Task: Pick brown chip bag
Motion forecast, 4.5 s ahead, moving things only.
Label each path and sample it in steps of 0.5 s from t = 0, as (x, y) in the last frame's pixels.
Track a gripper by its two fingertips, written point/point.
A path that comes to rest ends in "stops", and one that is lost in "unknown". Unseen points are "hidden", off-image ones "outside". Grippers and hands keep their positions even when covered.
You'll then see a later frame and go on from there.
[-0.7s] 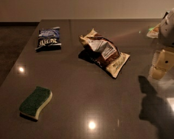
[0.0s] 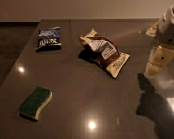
brown chip bag: (104, 53) (104, 53) (104, 53) (104, 53) (104, 53) (104, 53) (104, 52) (102, 49) (100, 42) (99, 36)
robot gripper: (147, 77)/(150, 60) (132, 69)/(135, 55) (117, 60)/(120, 49) (109, 60)/(112, 48) (104, 62)/(109, 49) (103, 63)/(108, 51) (104, 60)/(107, 52) (105, 54)/(106, 50) (105, 44)/(106, 42) (105, 38)/(106, 36)

